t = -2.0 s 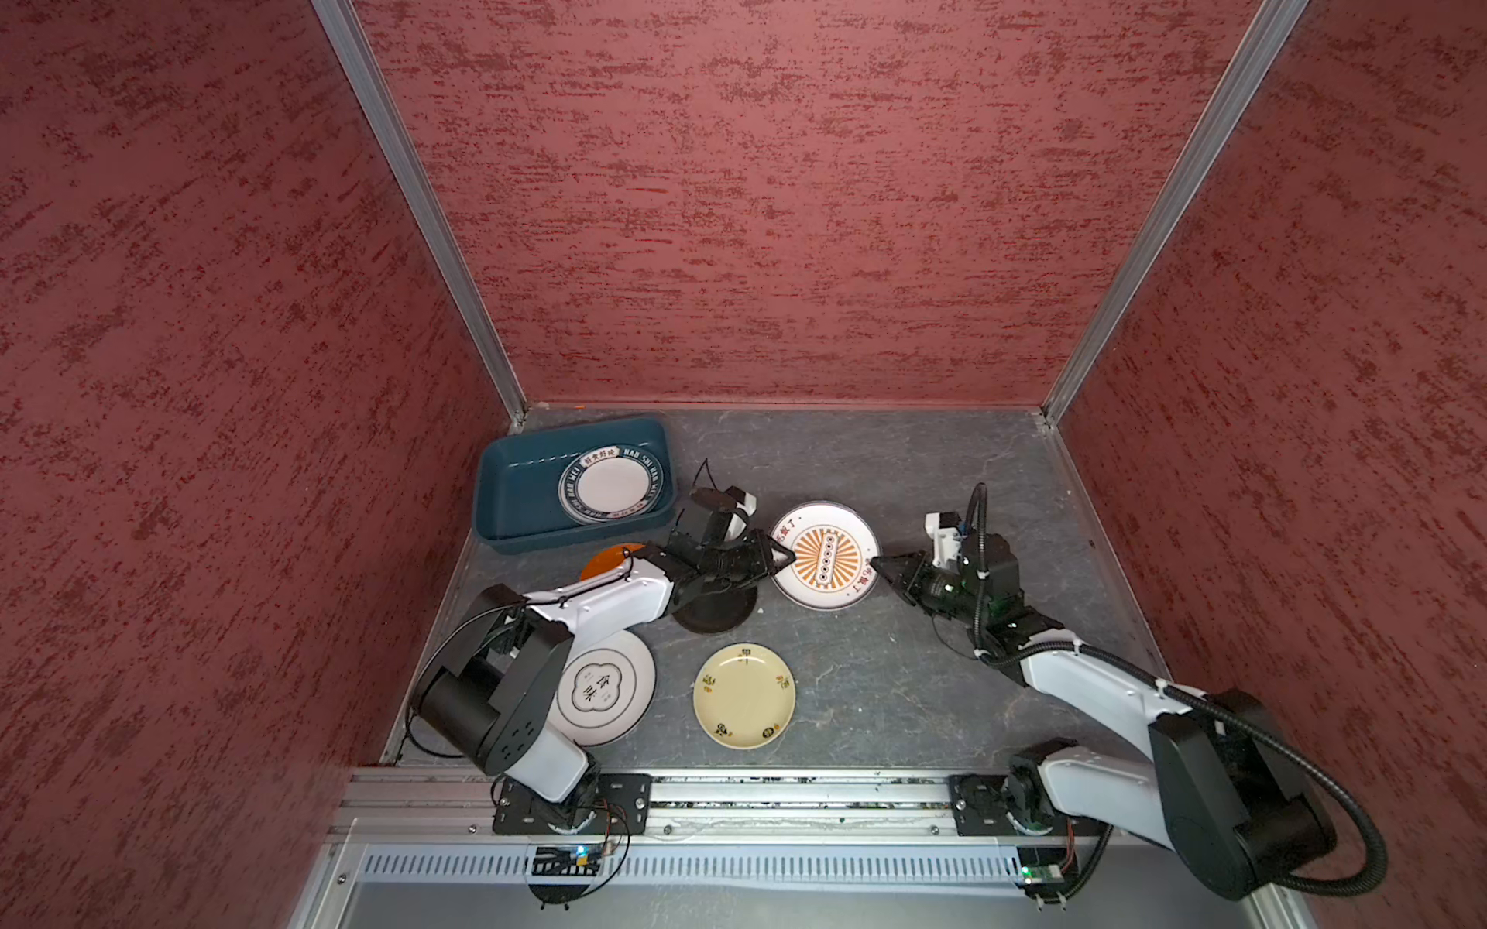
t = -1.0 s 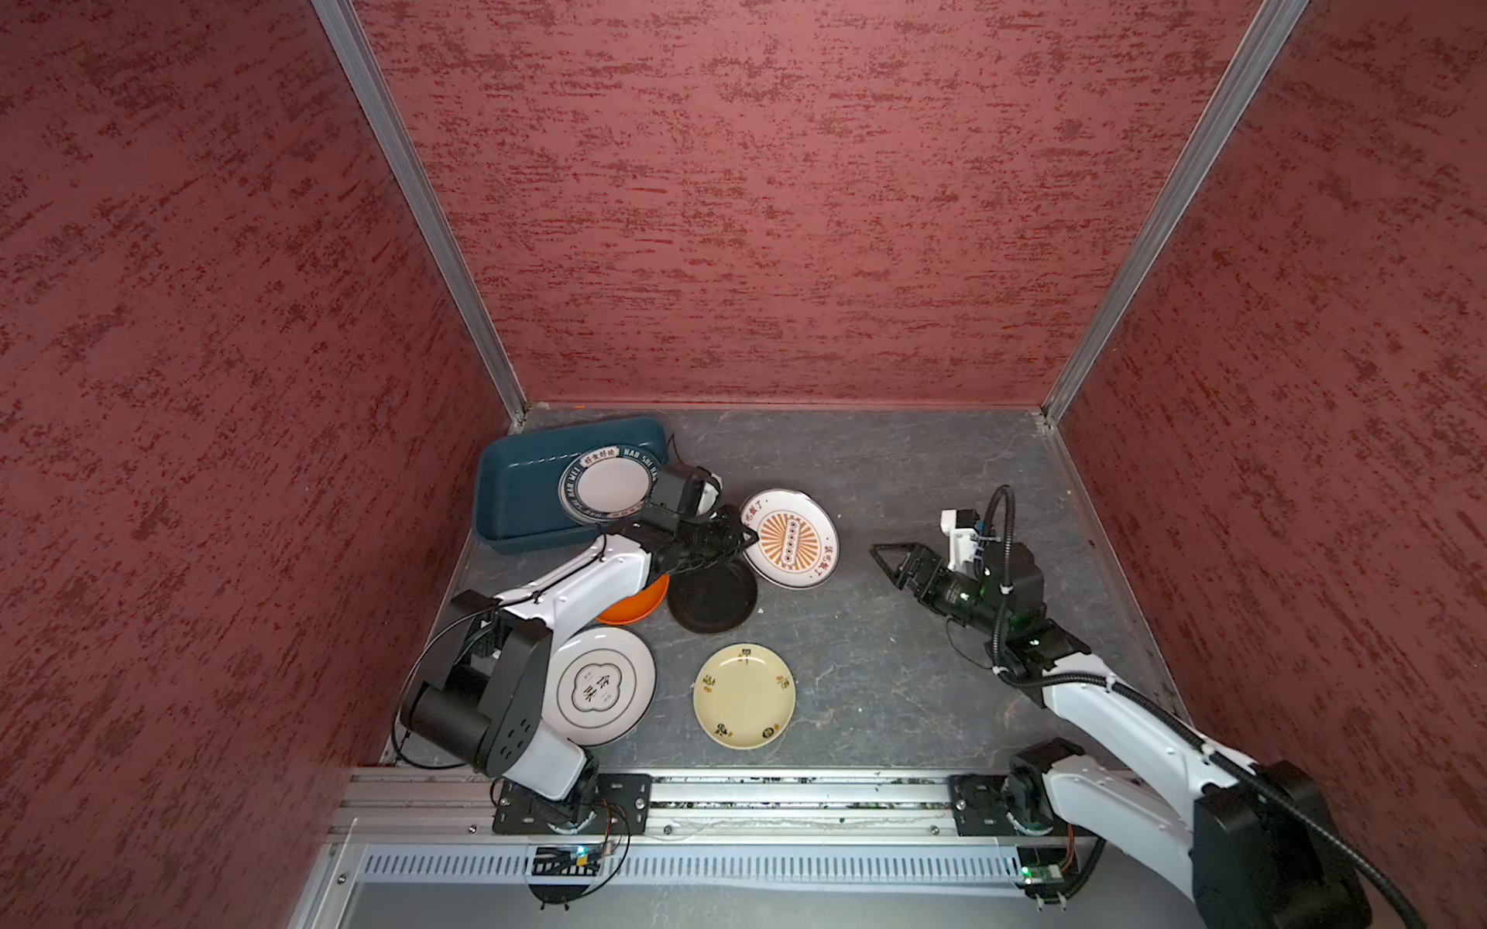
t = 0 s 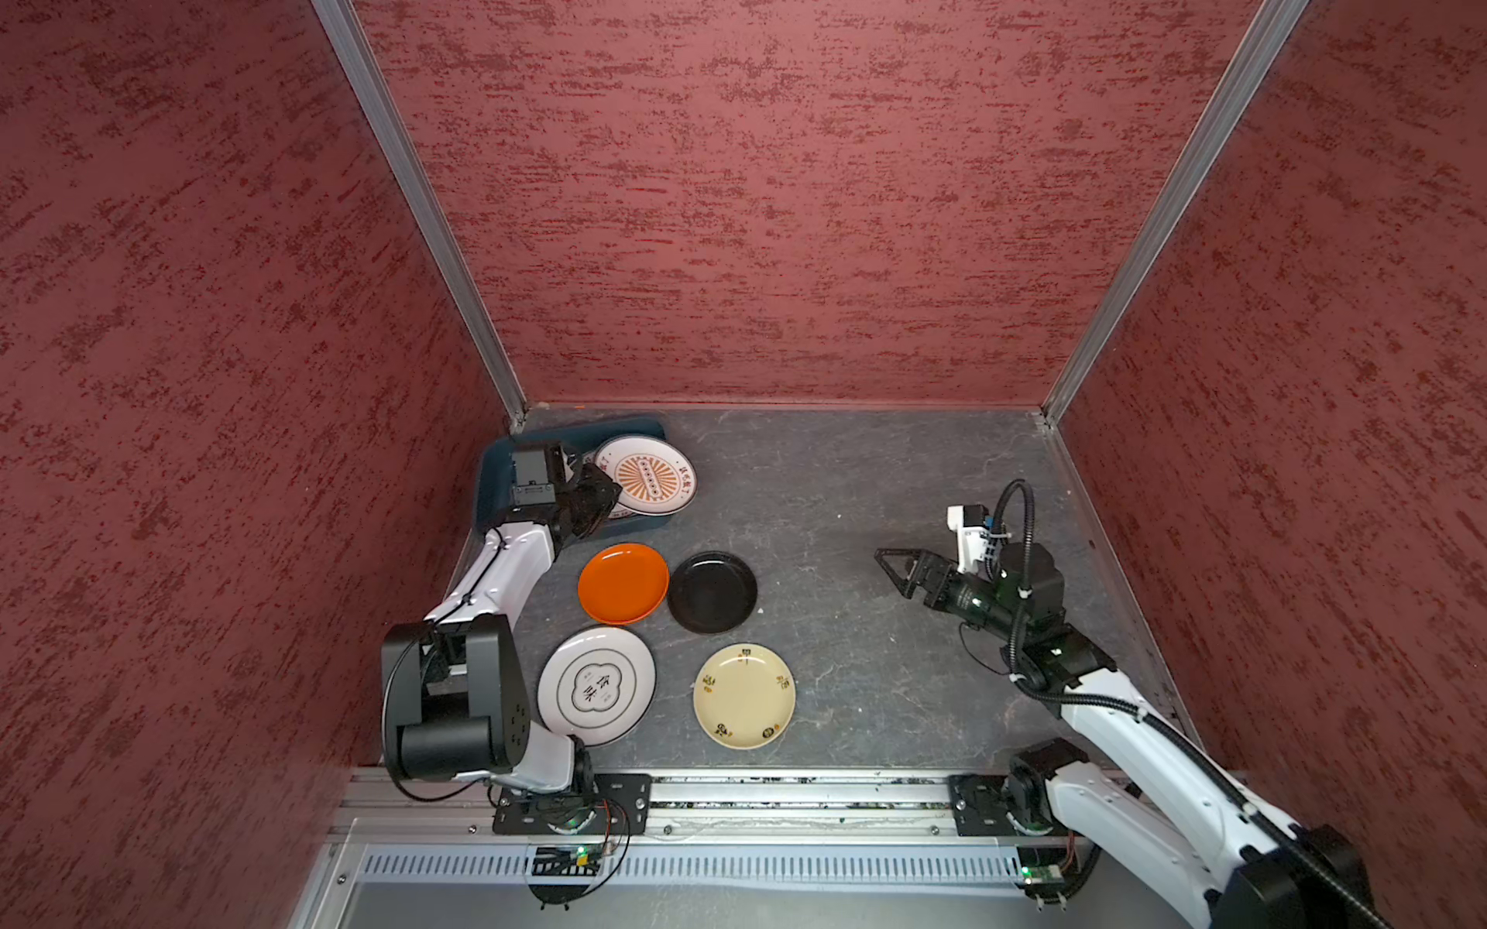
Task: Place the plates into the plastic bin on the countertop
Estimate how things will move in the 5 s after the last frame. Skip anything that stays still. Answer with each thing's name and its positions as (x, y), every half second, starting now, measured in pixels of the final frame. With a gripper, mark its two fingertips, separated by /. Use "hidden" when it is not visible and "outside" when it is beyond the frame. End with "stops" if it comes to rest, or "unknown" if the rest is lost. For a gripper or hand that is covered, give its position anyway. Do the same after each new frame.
white plate with orange sunburst pattern: (644, 474) (599, 467) (603, 479) (607, 482) stops
robot's left gripper: (617, 489)/(619, 487) (576, 481)/(577, 478) (581, 490)/(583, 487) (570, 493)/(591, 466) (571, 488)/(609, 453) (567, 491)/(608, 458) (560, 496)/(605, 463) (529, 586)/(580, 543) (539, 680)/(585, 629) (569, 681)/(615, 635) (595, 664)/(637, 620)

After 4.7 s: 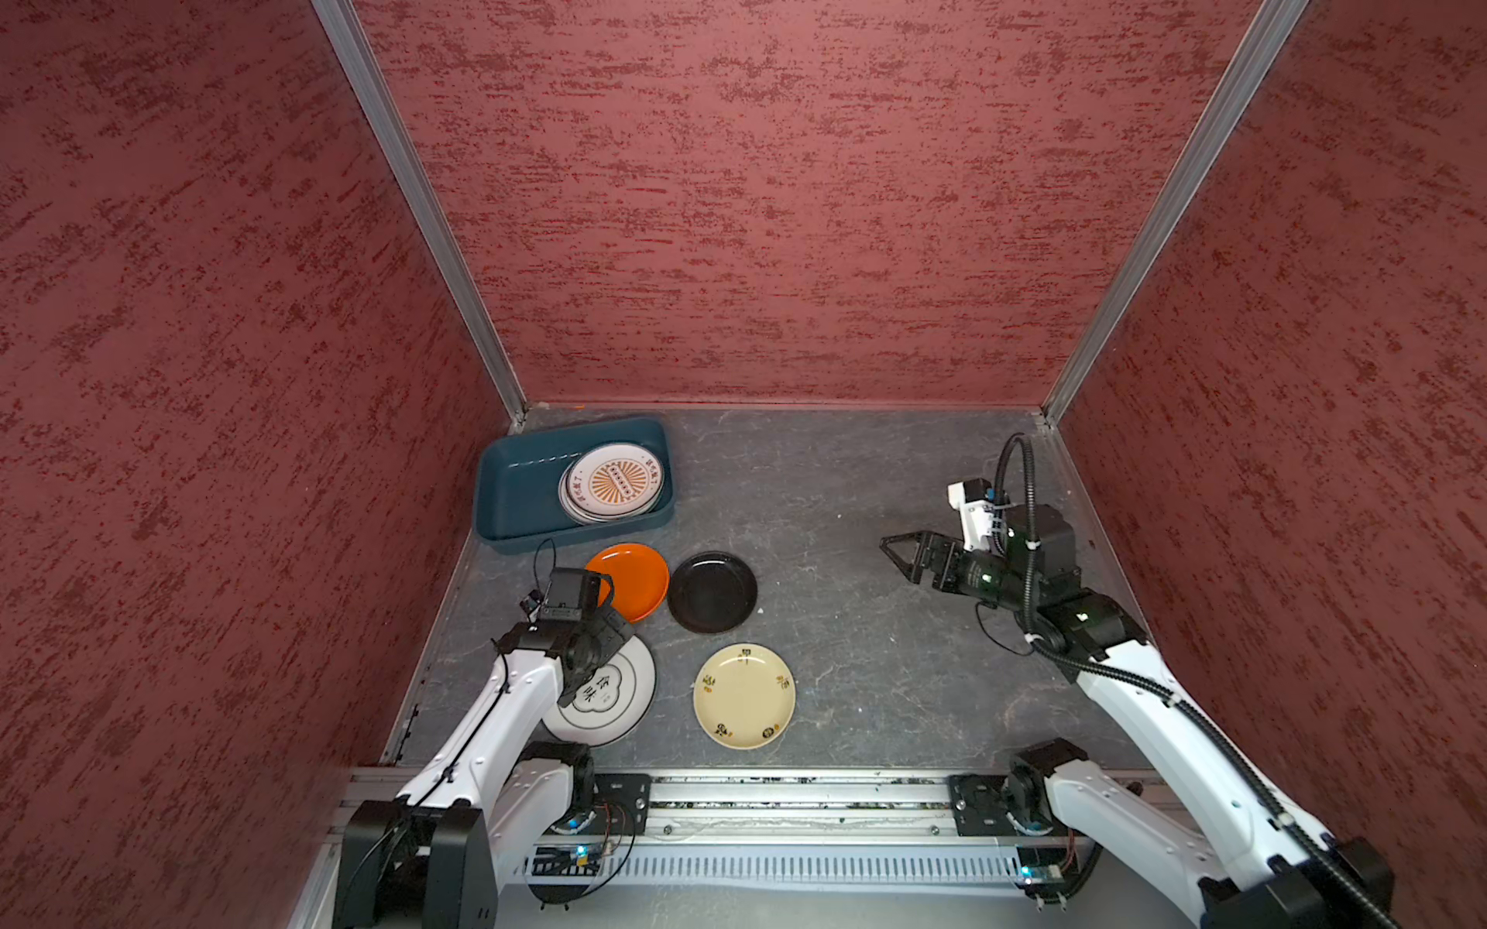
white plate with black line motif: (597, 685) (601, 675) (615, 667) (630, 667) (625, 674) (625, 674) (629, 672) (650, 665) (671, 658) (694, 651) (707, 646)
pale yellow plate: (743, 694) (743, 694) (743, 694) (743, 694) (743, 694) (743, 694) (744, 695) (752, 700) (772, 707) (788, 712) (794, 716)
black plate: (711, 592) (711, 592) (711, 592) (711, 592) (711, 592) (711, 592) (712, 591) (720, 585) (731, 574) (740, 563) (744, 556)
robot's left gripper: (575, 679)/(620, 632) (612, 653)/(653, 612) (655, 634)/(693, 599) (666, 633)/(706, 599) (622, 642)/(664, 600) (560, 693)/(603, 639) (573, 707)/(612, 653) (596, 674)/(630, 623) (617, 660)/(646, 623) (640, 662)/(671, 636) (653, 656)/(676, 637)

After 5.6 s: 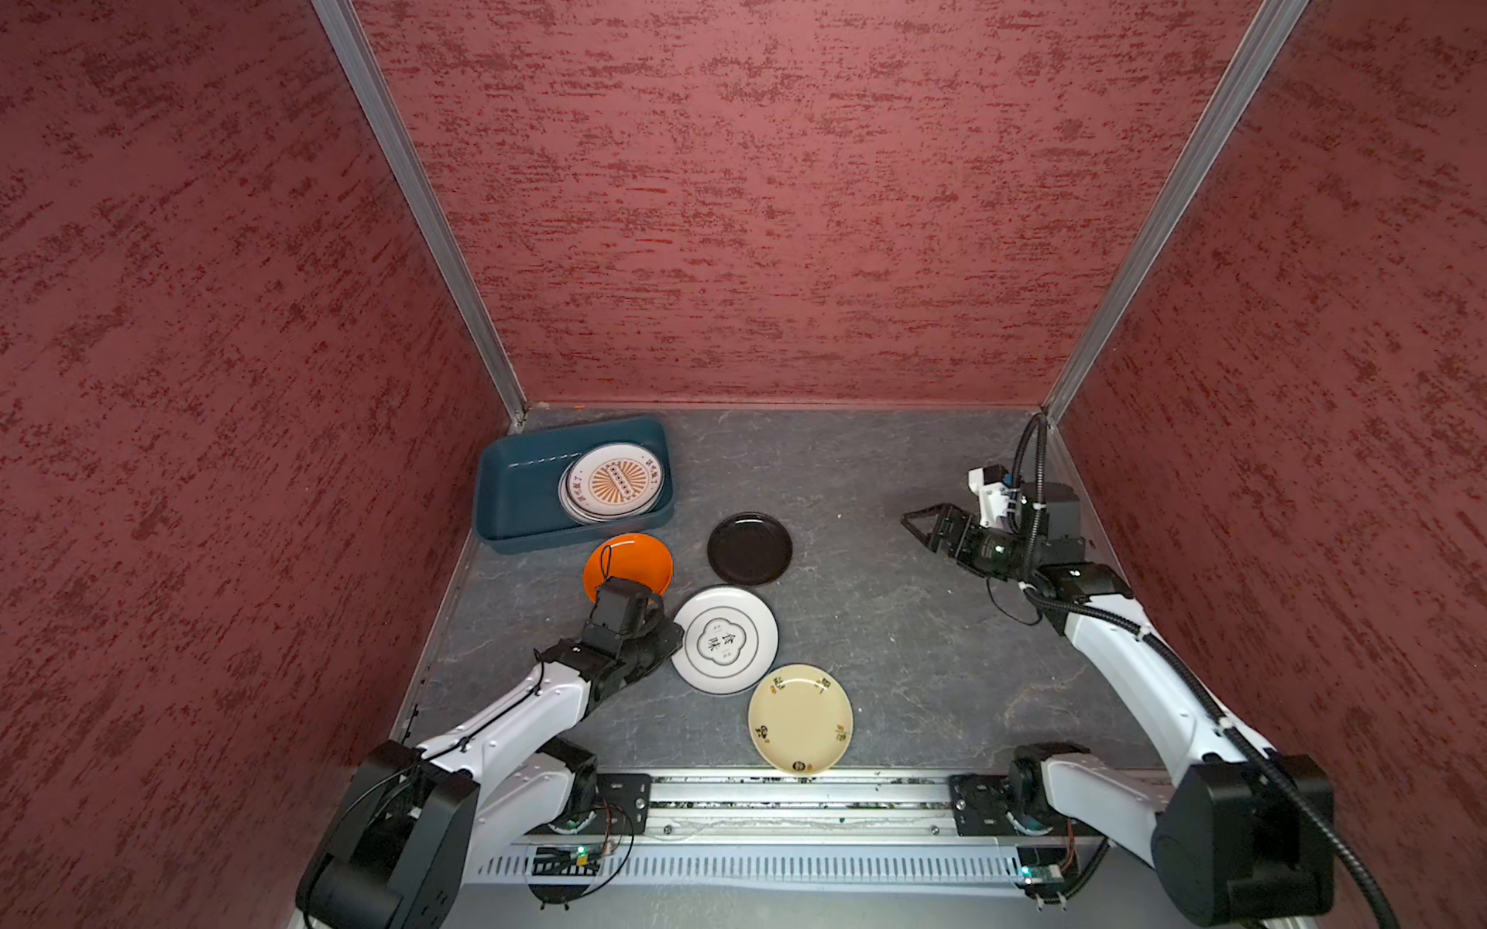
white plate with black line motif: (723, 639) (728, 617) (728, 615) (723, 614) (719, 603) (717, 575) (692, 512) (654, 455) (619, 438) (608, 444) (613, 455)
robot's left gripper: (669, 646)/(683, 634) (681, 639)/(686, 635) (681, 637)/(685, 634) (675, 632)/(678, 630) (674, 620)/(676, 618) (671, 596)/(672, 594) (649, 532)/(651, 530) (615, 472)/(617, 470) (568, 462)/(570, 460) (576, 457)/(578, 454) (584, 474)/(585, 471)
robot's right gripper: (904, 518)/(936, 537) (906, 517)/(936, 536) (907, 515)/(938, 536) (906, 516)/(934, 536) (905, 517)/(931, 537) (905, 515)/(928, 536) (906, 520)/(926, 541) (909, 520)/(929, 542) (911, 525)/(932, 547) (911, 530)/(933, 553) (911, 557)/(938, 582)

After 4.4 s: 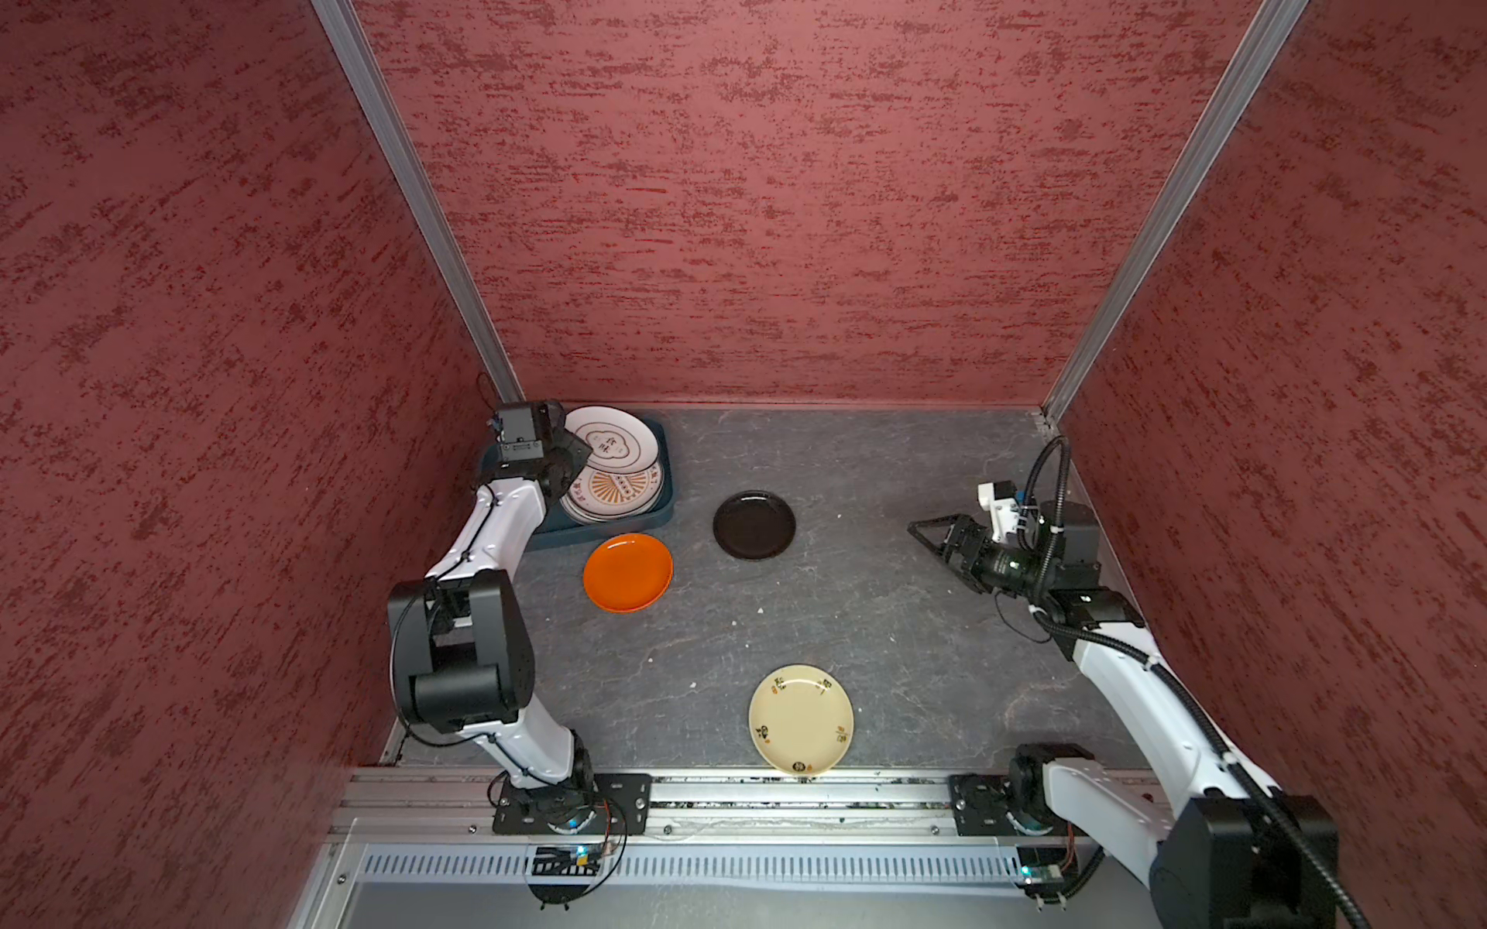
white plate with black line motif: (606, 441) (612, 453) (615, 468) stops
pale yellow plate: (799, 720) (799, 720) (799, 720) (799, 720) (799, 720) (799, 720) (799, 720) (799, 720) (795, 710) (780, 677) (773, 664)
robot's left gripper: (573, 455)/(575, 453) (584, 473)/(586, 470) (581, 480)/(585, 474) (563, 488)/(586, 460) (591, 493)/(637, 460) (626, 533)/(674, 506) (632, 540)/(679, 513) (628, 549)/(671, 518) (617, 546)/(660, 515) stops
robot's right gripper: (911, 527)/(933, 549) (910, 556)/(937, 581) (913, 558)/(941, 582) (916, 556)/(945, 580) (908, 591)/(933, 615) (863, 652)/(895, 667) (837, 686)/(866, 691) (828, 690)/(851, 690) (827, 683)/(838, 683) (821, 667)/(828, 668) (816, 660)/(819, 661)

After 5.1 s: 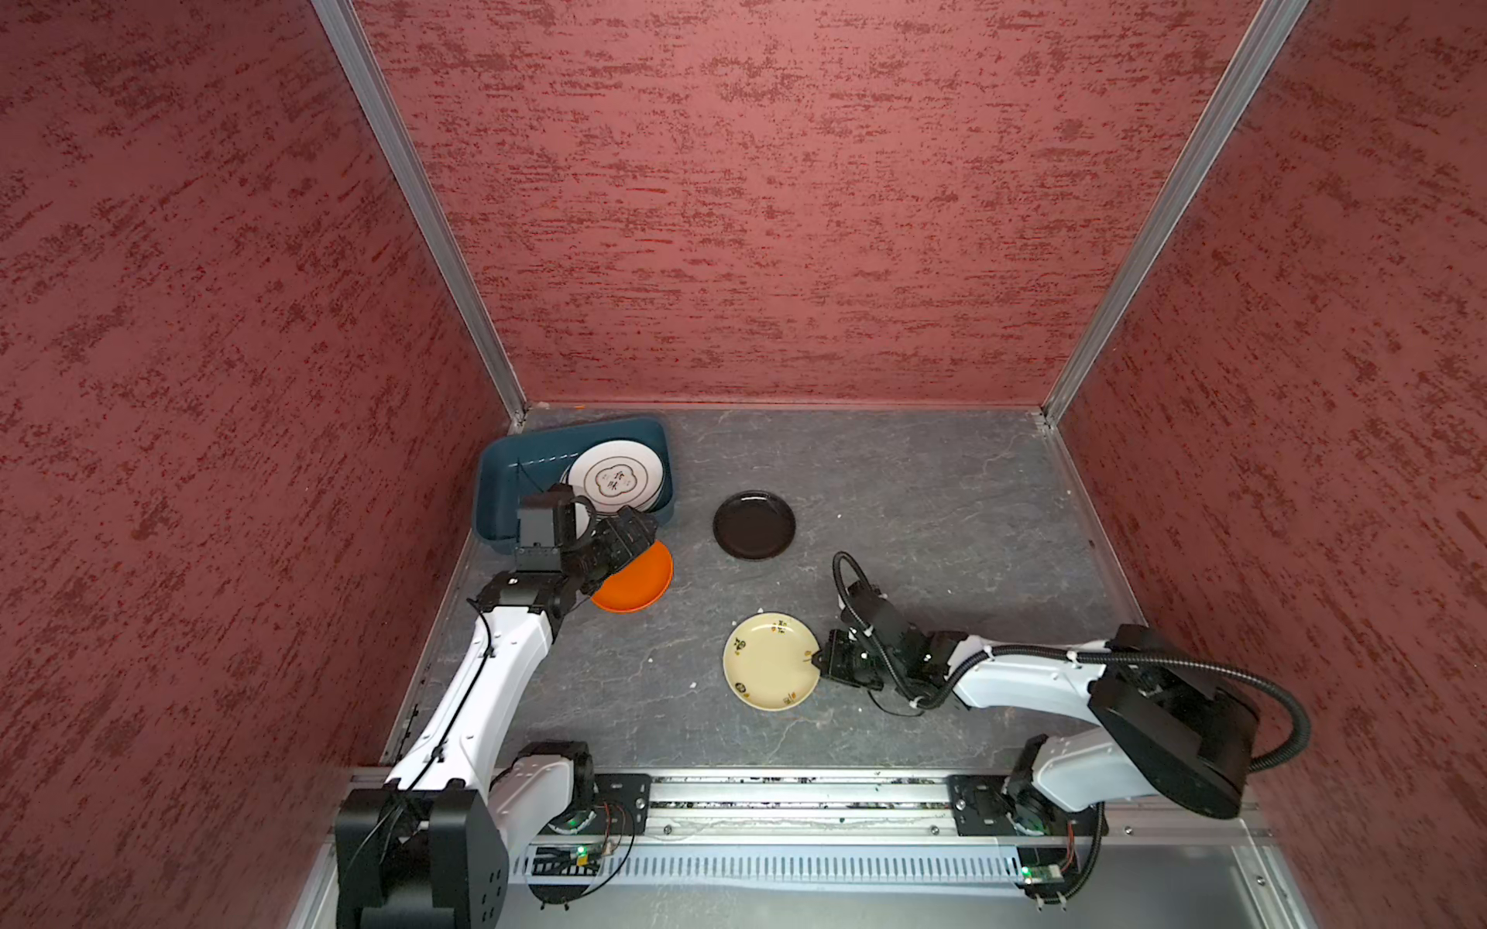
pale yellow plate: (771, 662) (786, 634) (781, 548) (772, 545) (768, 541) (728, 508) (656, 470) (615, 479) stops
robot's left gripper: (615, 554)/(655, 521) (621, 553)/(660, 521) (668, 553)/(702, 526) (707, 539)/(723, 526) (727, 535)/(730, 533) (701, 512)/(703, 510) (615, 486)/(617, 484) (576, 493)/(578, 490) (576, 497)/(578, 494) (574, 496)/(594, 473) (556, 495)/(593, 457)
robot's right gripper: (815, 659)/(818, 660) (829, 643)/(830, 643) (825, 559)/(827, 560) (820, 550)/(821, 550) (814, 548)/(815, 549) (803, 534)/(832, 551) (823, 537)/(859, 551) (822, 534)/(861, 547) (819, 539)/(857, 553) (819, 535)/(855, 551) (809, 538)/(837, 558)

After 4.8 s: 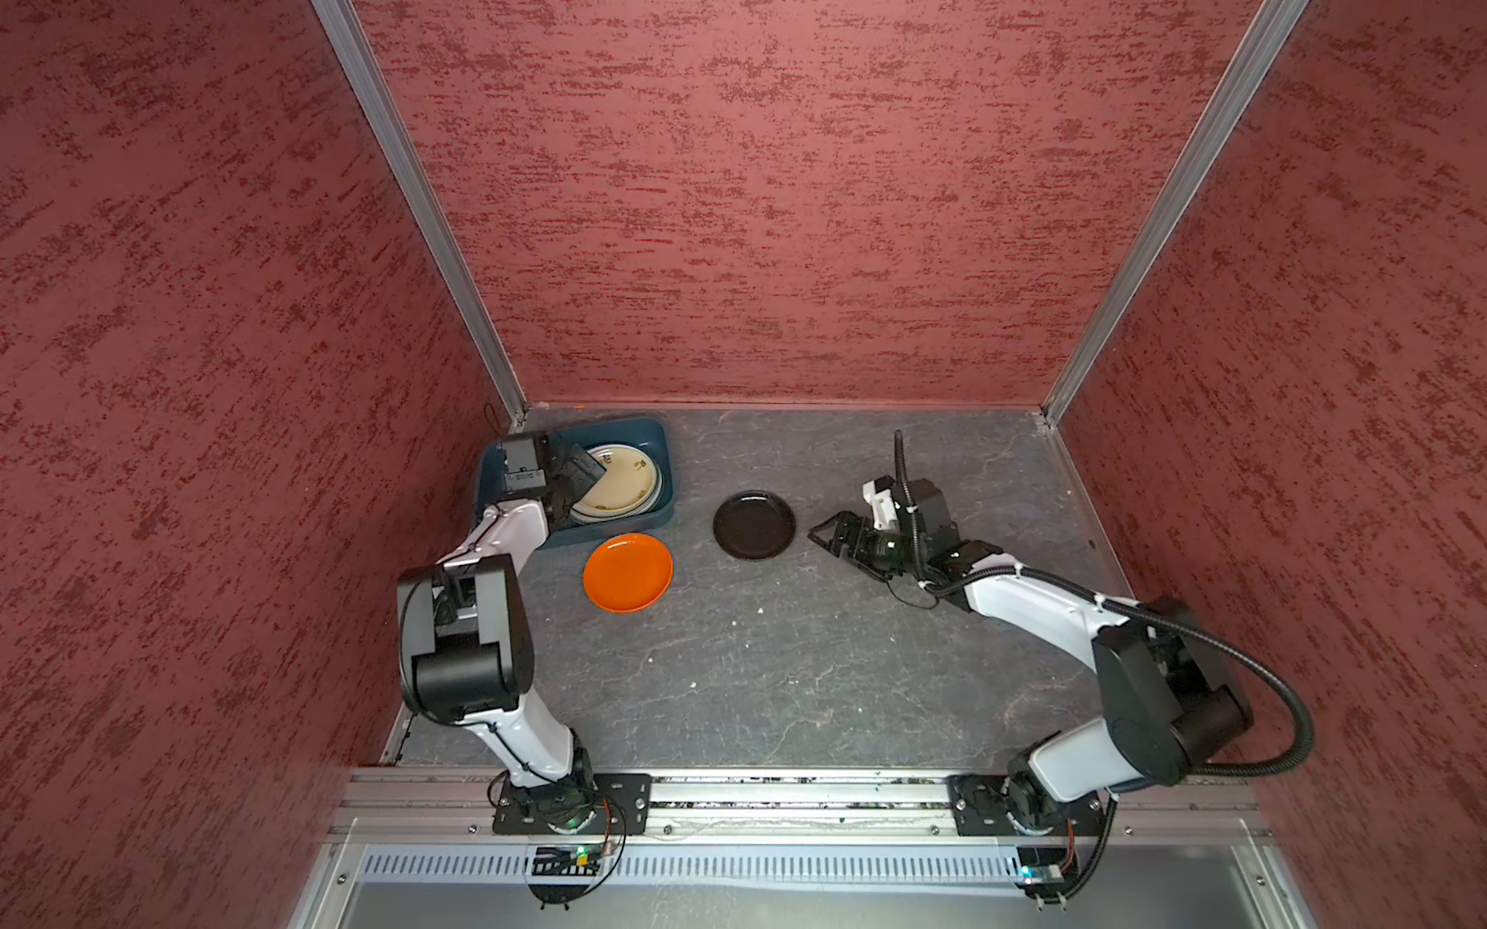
black plate: (753, 525) (753, 525) (753, 525) (753, 525) (753, 523) (759, 520) (774, 526) (785, 532) (791, 536) (783, 533) (757, 517)
robot's left gripper: (559, 499)/(594, 461) (576, 503)/(615, 468) (596, 533)/(628, 495) (602, 551)/(631, 510) (608, 563)/(635, 522) (614, 565)/(639, 523) (675, 558)/(706, 526) (720, 536)/(757, 509) (746, 529)/(763, 519) (751, 529)/(754, 528) (727, 513)/(730, 511)
robot's right gripper: (812, 532)/(843, 552) (802, 542)/(826, 563) (800, 532)/(820, 553) (794, 518)/(807, 532) (790, 517)/(797, 526) (793, 526)/(794, 527) (818, 533)/(819, 534) (830, 541)/(830, 541) (828, 545)/(828, 546) (819, 540)/(826, 550) (818, 527)/(837, 547)

